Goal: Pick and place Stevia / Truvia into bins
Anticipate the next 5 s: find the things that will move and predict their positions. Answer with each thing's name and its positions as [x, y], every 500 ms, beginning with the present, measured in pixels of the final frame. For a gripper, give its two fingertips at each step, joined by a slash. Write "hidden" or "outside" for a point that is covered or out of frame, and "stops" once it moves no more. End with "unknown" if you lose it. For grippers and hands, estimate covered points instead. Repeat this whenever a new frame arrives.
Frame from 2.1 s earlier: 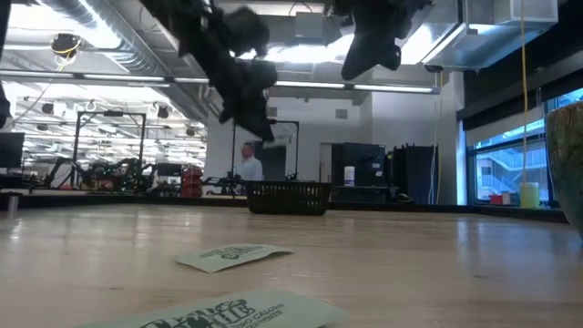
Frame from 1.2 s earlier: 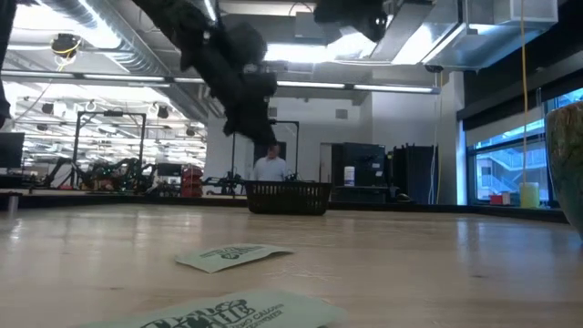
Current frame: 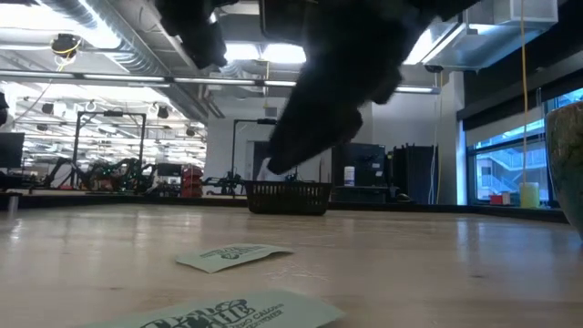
green sweetener packet: [232, 256] [230, 257] [227, 258] [224, 259] [224, 256] [224, 256] [224, 256] [214, 257] [202, 259] [196, 263] [190, 264]
robot's left gripper: [224, 64]/[221, 58] [210, 49]/[205, 43] [209, 49]/[204, 42] [209, 49]/[205, 42] [215, 57]/[211, 51] [212, 54]/[209, 48] stops
robot's right gripper: [273, 148]/[274, 165] [282, 234]/[280, 233] [279, 239]/[276, 237] [272, 243]/[267, 239] [287, 271]/[285, 268] [286, 271]/[285, 270] [291, 276]/[290, 275] [280, 272]/[279, 271] [269, 267]/[268, 267] [263, 265]/[263, 265] [254, 258]/[254, 257]

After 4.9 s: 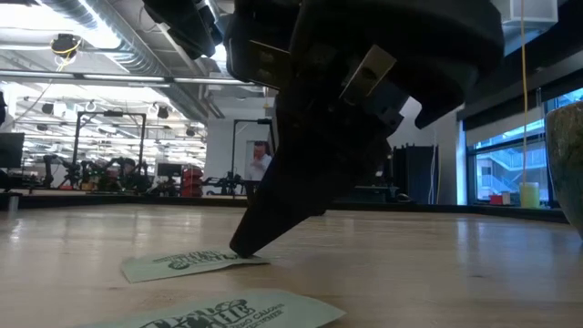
green sweetener packet: [189, 264] [194, 264] [220, 258] [238, 249] [268, 216] [294, 130] [294, 155] [281, 170] [281, 169] [286, 177] hidden
robot's left gripper: [212, 53]/[208, 47] [212, 53]/[208, 47] [214, 57]/[211, 51] [214, 57]/[211, 51] [211, 57]/[207, 51] [166, 66]/[161, 60] [164, 63]/[158, 57] [168, 65]/[162, 60] [176, 65]/[171, 60] [188, 57]/[183, 52] [191, 55]/[186, 50]
robot's right gripper: [254, 258]/[254, 258] [252, 255]/[251, 254] [289, 274]/[283, 266] [295, 298]/[294, 296] [284, 193]/[284, 193] [311, 112]/[311, 112] [309, 153]/[309, 153] [295, 167]/[296, 167] [292, 164]/[293, 164] [297, 172]/[298, 172] [298, 171]/[302, 172]

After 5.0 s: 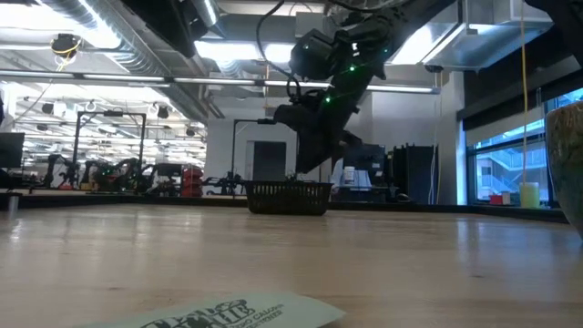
green sweetener packet: [217, 319] [217, 319] [217, 319] [215, 319] [212, 319] [229, 279] [258, 213] [287, 148] [286, 141] hidden hidden
robot's left gripper: [191, 55]/[186, 50] [244, 14]/[238, 6] [275, 54]/[255, 38] [306, 135]/[280, 122] [250, 266]/[218, 277] [210, 315]/[197, 322] [267, 111]/[267, 111] [307, 88]/[307, 87] [282, 132]/[282, 132] [277, 180]/[277, 180] [278, 166]/[280, 166]
robot's right gripper: [298, 171]/[302, 172] [295, 104]/[299, 107] [372, 76]/[373, 82] [389, 95]/[389, 100] [390, 96]/[390, 101] [391, 97]/[391, 102] [393, 99]/[392, 104] [392, 101]/[392, 106] [381, 110]/[384, 114] stops

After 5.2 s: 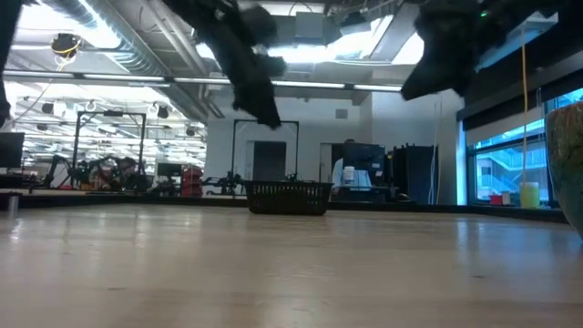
robot's left gripper: [276, 132]/[279, 130] [235, 80]/[237, 76] [196, 82]/[198, 78] [176, 88]/[177, 84] [167, 100]/[168, 97] [165, 111]/[166, 109] stops
robot's right gripper: [399, 97]/[401, 102] [428, 71]/[428, 77] [444, 72]/[443, 79] [451, 78]/[449, 85] [451, 78]/[449, 85] [451, 80]/[449, 86] [449, 86]/[447, 93] stops

